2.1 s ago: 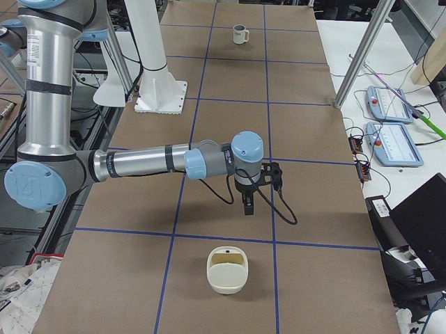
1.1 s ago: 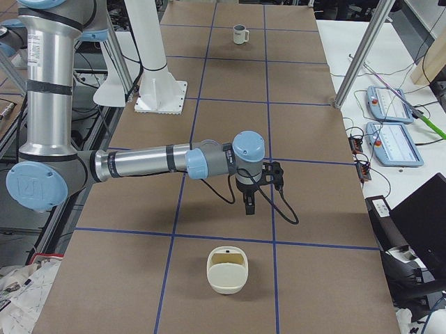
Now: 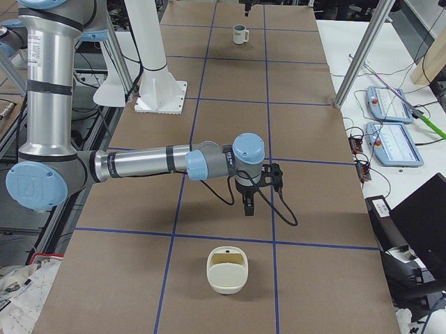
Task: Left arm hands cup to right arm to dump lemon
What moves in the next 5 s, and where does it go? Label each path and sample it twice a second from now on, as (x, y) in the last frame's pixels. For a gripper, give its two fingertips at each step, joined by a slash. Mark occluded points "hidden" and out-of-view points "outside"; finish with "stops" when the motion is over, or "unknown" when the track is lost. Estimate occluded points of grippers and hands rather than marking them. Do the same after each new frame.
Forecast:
white mug: (240, 35) (240, 35) (240, 35) (240, 35) (243, 36) (247, 38) (250, 45) (254, 59) (257, 69) (259, 71) (262, 73)
robot's left gripper: (247, 12)/(245, 18) (245, 19)/(242, 24) (243, 22)/(239, 28) (241, 26)/(237, 31) (239, 29)/(238, 31) (242, 32)/(242, 32) (246, 41)/(246, 41) (246, 56)/(246, 56) (253, 64)/(253, 65) (256, 66)/(256, 66) (256, 67)/(257, 67)
robot's right gripper: (245, 189)/(248, 212) (245, 189)/(248, 212) (245, 189)/(248, 212) (245, 190)/(248, 212) (245, 190)/(248, 213) (245, 189)/(248, 212) (250, 171)/(257, 191) (257, 140)/(266, 155) (252, 100)/(260, 114) (236, 85)/(243, 97) (232, 80)/(238, 92)

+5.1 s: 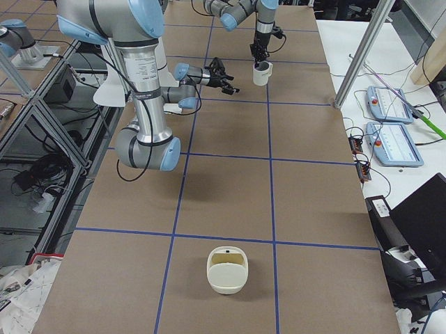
white mug: (262, 74) (255, 76) (250, 78) (245, 80) (241, 81) (240, 82) (239, 82) (240, 83) (251, 103) (261, 131) (254, 183)
robot's left gripper: (255, 68)/(256, 68) (248, 70)/(249, 71) (242, 72)/(242, 73) (236, 75)/(236, 75) (234, 75)/(234, 75) (233, 75)/(233, 76) (232, 76)/(233, 76) (231, 60)/(238, 65) (237, 46)/(246, 51) (239, 48)/(249, 54) (240, 49)/(249, 55)
robot's right gripper: (233, 80)/(239, 91) (237, 79)/(241, 90) (237, 78)/(242, 89) (237, 80)/(242, 91) (238, 81)/(242, 92) (238, 81)/(242, 92) (238, 83)/(242, 92) (238, 85)/(242, 95) (248, 90)/(252, 101) (263, 130)/(267, 144) (255, 178)/(257, 197)

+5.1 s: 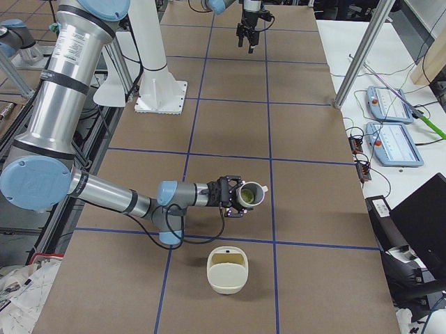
white mug: (252, 194) (244, 210) (236, 227) (231, 235) (230, 236) (230, 237) (231, 237) (233, 238) (233, 240) (236, 235) (249, 212)
robot's right gripper: (252, 186)/(253, 207) (239, 206)/(237, 228) (238, 217)/(233, 236) (239, 221)/(232, 236) (238, 228)/(231, 235) (243, 230)/(235, 232) (242, 232)/(234, 229) (244, 235)/(237, 227) (244, 239)/(237, 228) (245, 238)/(238, 225) (259, 213)/(249, 207)

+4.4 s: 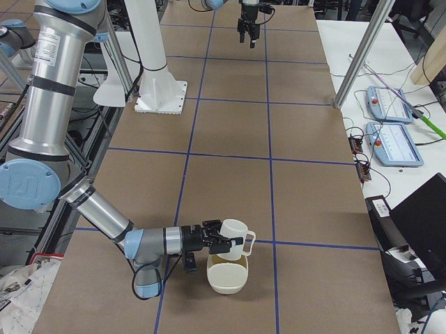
white mug: (233, 239) (246, 216) (259, 193) (266, 164) (266, 129) (266, 96) (255, 86) (245, 78) stops
robot's left gripper: (241, 45)/(251, 50) (239, 47)/(248, 52) (239, 47)/(248, 53) (244, 45)/(253, 50) (247, 46)/(256, 52) (249, 47)/(256, 54) (248, 52)/(256, 59) (249, 58)/(257, 65) (244, 60)/(252, 68) (238, 65)/(244, 72) (238, 67)/(242, 72)
robot's right gripper: (244, 239)/(237, 227) (256, 218)/(247, 211) (268, 187)/(257, 190) (283, 153)/(274, 168) (283, 118)/(281, 134) (266, 94)/(265, 107) (253, 82)/(252, 93) (246, 80)/(246, 89) stops

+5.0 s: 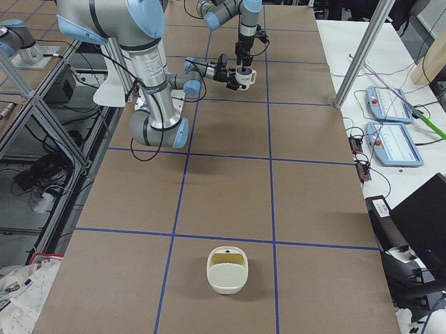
white mug: (245, 77) (245, 77) (245, 78) (245, 78) (246, 76) (246, 68) (245, 56) (245, 44) (245, 33) stops
robot's left gripper: (238, 67)/(242, 72) (239, 68)/(242, 72) (239, 69)/(242, 72) (239, 69)/(241, 72) (240, 70)/(240, 70) (241, 63)/(241, 64) (241, 49)/(241, 49) (242, 35)/(242, 35) (243, 24)/(243, 25) (244, 25)/(244, 25) (243, 28)/(243, 28)
robot's right gripper: (246, 79)/(246, 88) (247, 79)/(246, 89) (247, 79)/(247, 89) (247, 79)/(247, 88) (248, 79)/(247, 89) (245, 88)/(245, 97) (243, 94)/(245, 103) (250, 109)/(254, 120) (252, 134)/(258, 148) (239, 158)/(245, 175) (232, 162)/(236, 181)

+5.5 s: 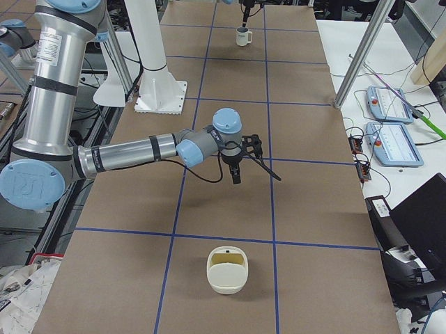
robot's left gripper: (244, 24)/(242, 28) (247, 9)/(245, 14) outside/(246, 5) outside/(246, 4) outside/(245, 5) outside/(245, 5) outside/(245, 4) outside/(244, 2) outside/(244, 2) outside/(247, 2) outside/(251, 3)
robot's right gripper: (233, 162)/(237, 182) (234, 166)/(237, 186) (232, 179)/(234, 199) (229, 192)/(232, 214) (232, 192)/(235, 215) (233, 193)/(236, 216) (233, 190)/(236, 212) (228, 193)/(230, 216) stops

